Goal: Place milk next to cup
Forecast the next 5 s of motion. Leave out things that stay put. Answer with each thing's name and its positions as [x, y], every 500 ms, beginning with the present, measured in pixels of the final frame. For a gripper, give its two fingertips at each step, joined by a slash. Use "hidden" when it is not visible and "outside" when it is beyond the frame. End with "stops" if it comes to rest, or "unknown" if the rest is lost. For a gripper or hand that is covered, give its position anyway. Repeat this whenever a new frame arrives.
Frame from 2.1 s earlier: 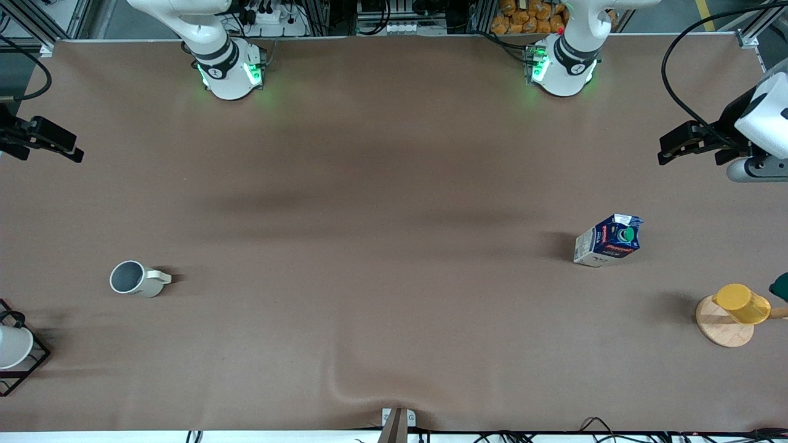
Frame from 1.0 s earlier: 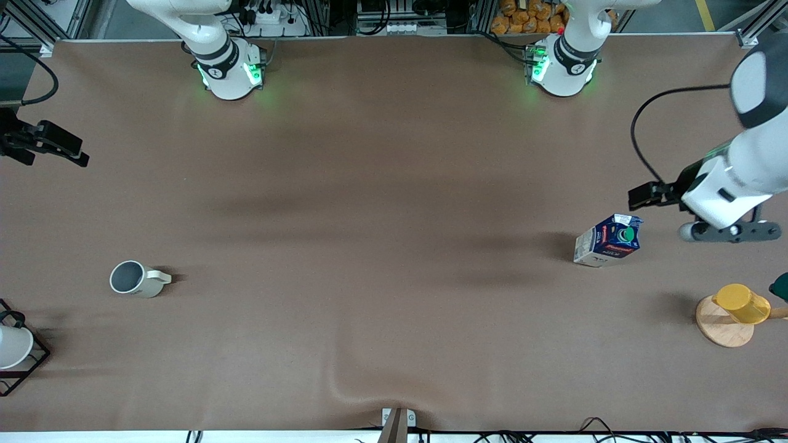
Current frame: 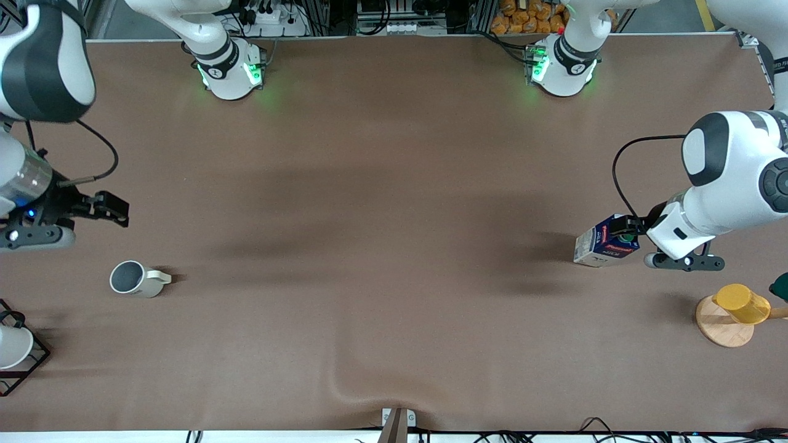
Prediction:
blue and white milk carton: [608, 241] [608, 241] [608, 241] [608, 240] [616, 234] [625, 229] [625, 227] [623, 228] [619, 228] [612, 228] [608, 227]
light grey cup with handle: [138, 278] [138, 278] [138, 278] [138, 278] [138, 278] [138, 278] [136, 283] [163, 293] [229, 287] [297, 267] [328, 253]
robot's left gripper: [613, 233]/[653, 235] [604, 234]/[641, 236] [604, 235]/[632, 237] [610, 237]/[625, 237] [619, 232]/[636, 234] [633, 221]/[651, 223] [632, 218]/[650, 220] [633, 219]/[651, 221] [632, 219]/[650, 221] [621, 218]/[639, 220] [611, 217]/[630, 218]
robot's right gripper: [75, 227]/[125, 222] [78, 254]/[122, 247] [104, 280]/[143, 263] [134, 272]/[162, 251] [138, 268]/[164, 247] [134, 275]/[157, 255] [144, 269]/[146, 267] [163, 285]/[165, 283] [240, 280]/[242, 279] [300, 259]/[301, 258] [355, 238]/[356, 237]

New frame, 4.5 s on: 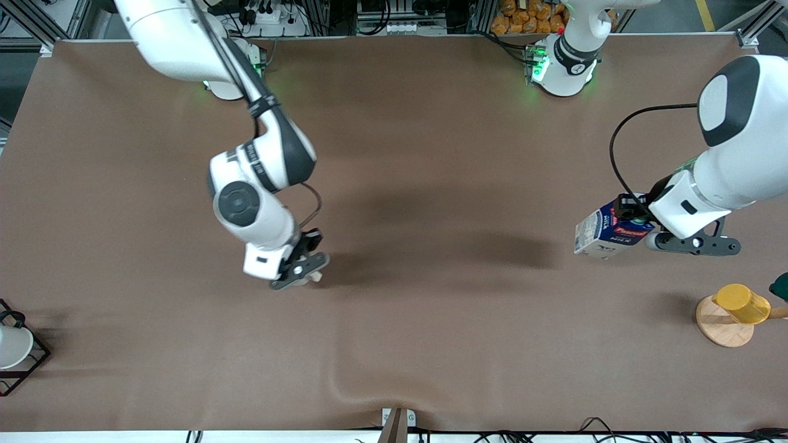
blue and white milk carton: [612, 228] [608, 227] [604, 226] [601, 225] [598, 223] [583, 219] [516, 195] [437, 169] [401, 171] [388, 177] [391, 184]
light grey cup with handle: [300, 266] [330, 252] [359, 238] [388, 225] stops
robot's left gripper: [620, 218]/[638, 220] [611, 217]/[630, 218] [610, 217]/[628, 218] [606, 216]/[625, 218] [605, 214]/[624, 215] [591, 210]/[610, 211] [504, 182]/[522, 184] [427, 151]/[444, 151] [380, 154]/[396, 153] [380, 169]/[395, 168] [383, 175]/[398, 174]
robot's right gripper: [303, 257]/[305, 256] [357, 237]/[359, 237] [380, 232]/[381, 232] [396, 226]/[398, 226] [395, 223]/[415, 227] [323, 225]/[362, 226] [193, 228]/[235, 221] [77, 196]/[122, 187] [61, 174]/[107, 170] [69, 171]/[116, 170] [74, 165]/[120, 167]

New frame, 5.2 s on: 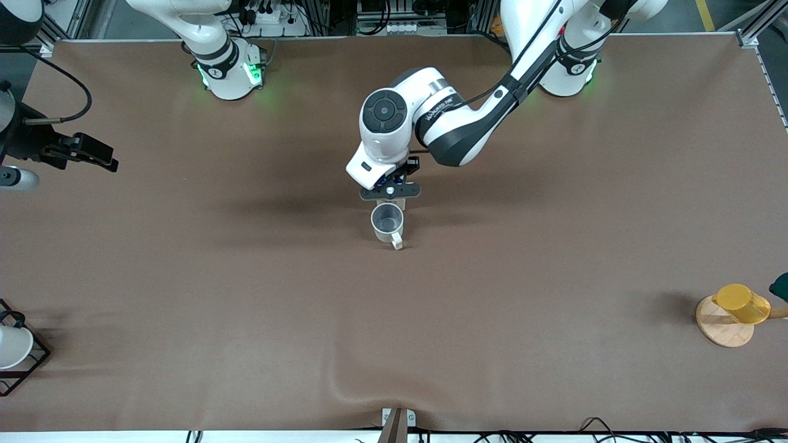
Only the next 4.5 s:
robot's left gripper: [381, 177]/[396, 176] [378, 180]/[396, 179] [365, 172]/[403, 170] [475, 174]/[523, 167] [592, 183]/[643, 178] [647, 184]/[698, 179] [652, 184]/[703, 178] [657, 177]/[709, 171] [672, 162]/[726, 157] [672, 161]/[726, 157]
robot's right gripper: [68, 165]/[115, 167] [58, 161]/[107, 161] [56, 161]/[105, 161] [56, 162]/[105, 162] [53, 163]/[103, 164] stops

